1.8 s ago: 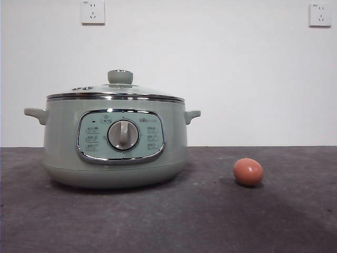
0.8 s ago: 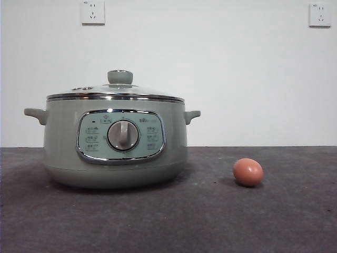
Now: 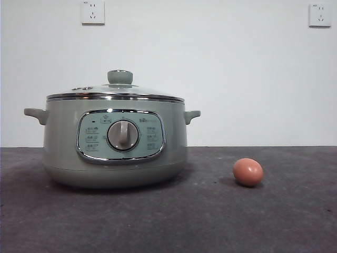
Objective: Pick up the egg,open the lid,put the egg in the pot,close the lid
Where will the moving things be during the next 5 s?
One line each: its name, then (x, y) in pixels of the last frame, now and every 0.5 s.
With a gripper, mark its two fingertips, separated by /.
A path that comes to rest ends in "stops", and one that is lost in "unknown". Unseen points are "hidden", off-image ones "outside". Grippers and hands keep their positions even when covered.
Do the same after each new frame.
brown egg: (248, 172) (248, 172) (248, 172) (248, 172) (248, 172) (248, 172) (248, 172) (248, 172) (248, 172) (248, 172) (247, 136)
glass lid with knob: (116, 91) (116, 91) (116, 91) (116, 91) (116, 91) (116, 91) (107, 60) hidden hidden hidden hidden
left gripper: outside outside outside (101, 55)/(131, 41) (103, 76)/(134, 66) (109, 85)/(134, 79) (101, 50)/(122, 47) outside outside outside outside
right gripper: outside outside outside outside outside outside outside (271, 33)/(314, 62) (237, 132)/(282, 140) (233, 172)/(271, 174) (234, 139)/(265, 139)

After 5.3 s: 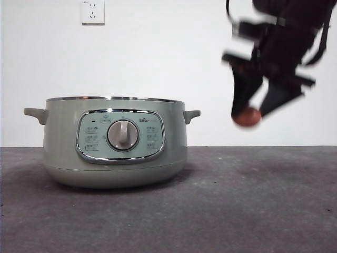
brown egg: (246, 114) (159, 20) (125, 92) hidden hidden hidden hidden hidden hidden hidden hidden
glass lid with knob: hidden hidden hidden hidden hidden hidden hidden hidden (82, 10) (104, 46) (117, 72)
left gripper: outside outside outside outside outside outside outside outside outside (99, 32)/(124, 30) (111, 61)/(134, 57)
right gripper: (234, 116)/(261, 116) (147, 16)/(170, 26) (114, 99)/(137, 102) (115, 135)/(140, 138) (114, 118)/(145, 122) (120, 40)/(147, 47) outside outside outside outside outside

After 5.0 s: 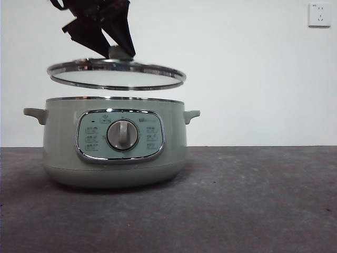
glass lid with knob: (117, 71) (116, 82) (116, 87) (116, 91) stops
left gripper: (111, 60)/(134, 56) (112, 72)/(134, 69) (112, 78)/(133, 76) (112, 83)/(133, 80) (112, 83)/(133, 80) (111, 83)/(133, 80) (108, 71)/(133, 64) (105, 36)/(126, 26) outside outside outside

